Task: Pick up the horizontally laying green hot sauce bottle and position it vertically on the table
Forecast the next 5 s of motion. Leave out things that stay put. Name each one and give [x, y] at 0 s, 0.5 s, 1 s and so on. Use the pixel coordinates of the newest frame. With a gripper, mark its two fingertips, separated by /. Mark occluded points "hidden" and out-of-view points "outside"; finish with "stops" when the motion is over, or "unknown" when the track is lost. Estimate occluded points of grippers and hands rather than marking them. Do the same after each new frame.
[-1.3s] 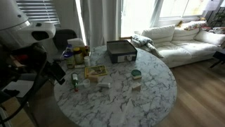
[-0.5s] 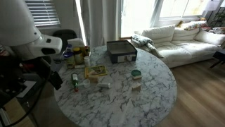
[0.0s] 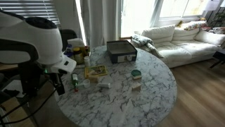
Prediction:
gripper: [61, 94]/[55, 81] [63, 94]/[61, 82] [63, 96]/[64, 82] [66, 97]/[71, 84] [68, 97]/[77, 86] [70, 93]/[81, 86] [71, 93]/[82, 86] [73, 92]/[80, 88] [74, 92]/[81, 88] [75, 91]/[79, 89] [74, 91]/[78, 90]

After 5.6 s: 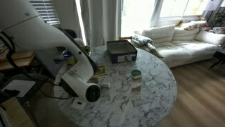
green hot sauce bottle with red cap: hidden hidden hidden [76, 83] [80, 86] [88, 88] [98, 94] [102, 97] stops
gripper: [75, 91]/[78, 90] [79, 92]/[83, 90] [83, 92]/[86, 90] [80, 86]/[84, 84] [74, 77]/[77, 75] [72, 75]/[76, 71] [70, 75]/[79, 66] [78, 78]/[88, 67] [94, 86]/[100, 75] [100, 87]/[105, 76] [107, 96]/[111, 86]

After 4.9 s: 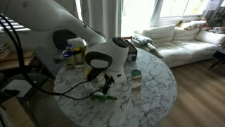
green hot sauce bottle with red cap: [102, 97] [102, 97] [102, 97] [102, 97] [102, 96] [105, 94] [112, 89] [118, 84] [118, 83] [121, 85] [123, 90]
gripper: [105, 94]/[109, 83] [110, 100]/[114, 90] [115, 104]/[117, 100] [113, 106]/[116, 98] [110, 104]/[113, 98] [111, 100]/[112, 97] [122, 92]/[123, 88] [126, 85]/[126, 81] [124, 82]/[125, 79] [127, 82]/[126, 78] [128, 87]/[127, 84]

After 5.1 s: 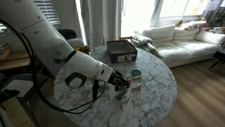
gripper: [128, 87]/[127, 84] [128, 88]/[128, 84] [127, 92]/[126, 82] [124, 95]/[122, 83] [120, 93]/[119, 81] [118, 96]/[117, 84] [113, 97]/[112, 85] [110, 99]/[110, 87] [106, 97]/[106, 86] [112, 101]/[115, 88] [110, 99]/[113, 86]

